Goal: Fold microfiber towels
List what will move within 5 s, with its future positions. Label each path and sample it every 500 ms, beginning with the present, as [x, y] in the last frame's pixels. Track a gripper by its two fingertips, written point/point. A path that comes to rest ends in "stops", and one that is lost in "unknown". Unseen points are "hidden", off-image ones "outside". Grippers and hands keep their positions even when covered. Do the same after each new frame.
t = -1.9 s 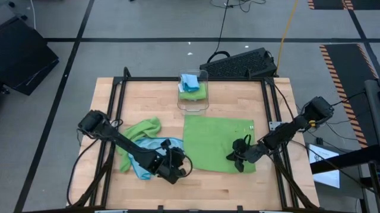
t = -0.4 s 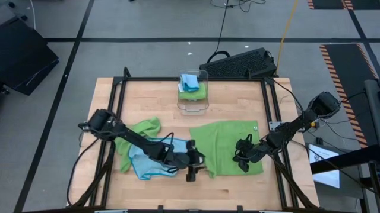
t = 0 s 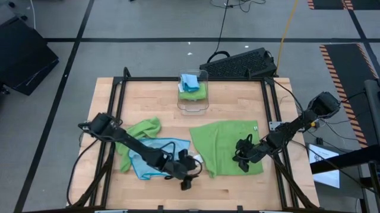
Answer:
robot's left gripper: [197, 166]/[198, 176] [207, 165]/[207, 174] [209, 176]/[209, 177] [198, 183]/[198, 183] [186, 172]/[186, 177] [190, 142]/[193, 149] [190, 136]/[194, 141] [188, 137]/[192, 142] [190, 139]/[190, 140] [185, 134]/[185, 134] [186, 131]/[186, 131]
robot's right gripper: [238, 155]/[238, 155] [236, 155]/[237, 155] [236, 155]/[237, 155] [236, 154]/[236, 153] [234, 159]/[234, 159] [235, 163]/[234, 159] [234, 158]/[233, 153] [233, 158]/[233, 152] [231, 149]/[231, 143] [240, 124]/[245, 121] [241, 117]/[248, 114]

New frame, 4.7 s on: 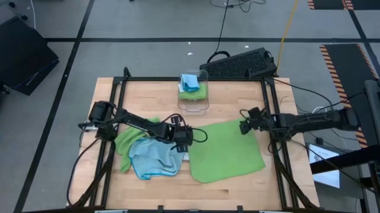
green microfiber towel: [226, 151] [226, 151] [225, 150] [224, 149] [223, 147] [223, 149] [223, 154] [224, 158] stops
robot's left gripper: [186, 131]/[186, 131] [186, 130]/[186, 130] [186, 129]/[186, 130] [183, 126]/[183, 126] [189, 124]/[189, 125] [189, 131]/[189, 131] [187, 147]/[187, 147] [187, 158]/[187, 158] [189, 162]/[189, 163] [189, 164]/[189, 165] [190, 167]/[190, 167]
robot's right gripper: [240, 121]/[245, 118] [243, 119]/[250, 115] [243, 120]/[249, 117] [246, 120]/[246, 120] [244, 122]/[244, 122] [243, 120]/[243, 120] [249, 132]/[249, 132] [252, 146]/[252, 146] [254, 151]/[254, 151] [255, 152]/[255, 152] [255, 158]/[255, 158]

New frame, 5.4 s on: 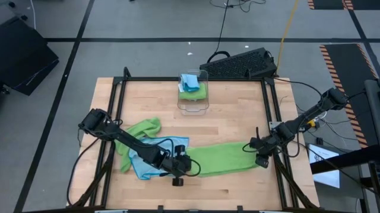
robot's left gripper: [191, 165]/[190, 169] [188, 168]/[188, 175] [184, 167]/[186, 175] [191, 166]/[192, 173] [199, 177]/[198, 184] [186, 174]/[186, 181] [187, 148]/[188, 155] [183, 153]/[183, 160] [198, 166]/[199, 173] [194, 172]/[194, 180] [193, 158]/[193, 166]
robot's right gripper: [257, 163]/[257, 160] [259, 172]/[259, 168] [241, 162]/[240, 157] [229, 162]/[228, 157] [219, 164]/[219, 158] [219, 167]/[218, 161] [219, 167]/[219, 161] [217, 166]/[217, 160] [215, 167]/[215, 161] [216, 164]/[216, 158] [219, 164]/[218, 158]

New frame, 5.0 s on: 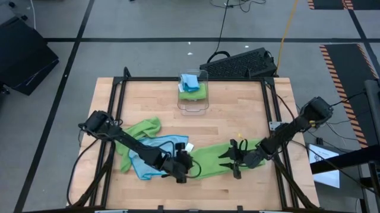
robot's left gripper: [193, 158]/[193, 166] [191, 172]/[188, 179] [196, 172]/[192, 181] [196, 172]/[195, 173] [197, 172]/[197, 172] [198, 177]/[198, 177] [199, 179]/[199, 180] [195, 169]/[193, 180] [192, 166]/[192, 179] [191, 163]/[192, 171] [192, 171]/[192, 171]
robot's right gripper: [219, 164]/[218, 158] [218, 163]/[218, 157] [216, 163]/[216, 157] [214, 162]/[214, 156] [202, 179]/[202, 172] [200, 179]/[200, 172] [199, 177]/[199, 175] [201, 178]/[201, 178] [202, 180]/[202, 180] [202, 179]/[202, 179] [203, 184]/[203, 181]

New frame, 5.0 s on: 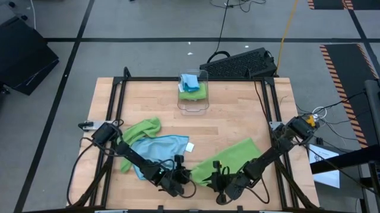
green microfiber towel: [226, 163] [226, 164] [226, 164] [226, 165] [226, 165] [226, 165] [225, 163] [217, 153] [212, 136] [210, 145] [209, 153]
robot's left gripper: [192, 171]/[192, 171] [192, 172]/[192, 173] [192, 172]/[192, 173] [192, 173]/[192, 173] [192, 173]/[192, 173] [192, 173]/[192, 173] [192, 173]/[192, 173] [191, 155]/[191, 156] [197, 126]/[197, 126] [196, 153]/[196, 153] [195, 179]/[195, 180]
robot's right gripper: [203, 184]/[203, 181] [203, 188]/[202, 184] [202, 191]/[202, 187] [200, 190]/[199, 187] [201, 191]/[200, 190] [201, 193]/[199, 187] [199, 189]/[199, 188] [205, 153]/[205, 153] [218, 116]/[218, 116] [218, 140]/[218, 139] [219, 172]/[219, 172]

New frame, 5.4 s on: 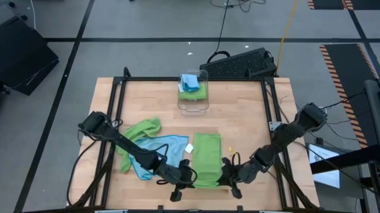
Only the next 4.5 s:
green microfiber towel: [207, 160] [207, 157] [207, 154] [207, 152] [206, 150] stops
robot's left gripper: [194, 188]/[194, 188] [197, 169]/[197, 169] [193, 145]/[193, 145] [194, 137]/[194, 137] [194, 133]/[194, 134] [192, 125]/[195, 132] [196, 131]/[198, 138] [201, 137]/[202, 140] [202, 134]/[203, 138] [197, 133]/[198, 136]
robot's right gripper: [216, 186]/[216, 186] [216, 168]/[216, 168] [212, 150]/[212, 149] [213, 143]/[213, 143] [213, 139]/[213, 139] [214, 135]/[217, 130] [216, 135]/[219, 130] [211, 135]/[211, 133] [212, 134]/[212, 134] [213, 138]/[213, 138]

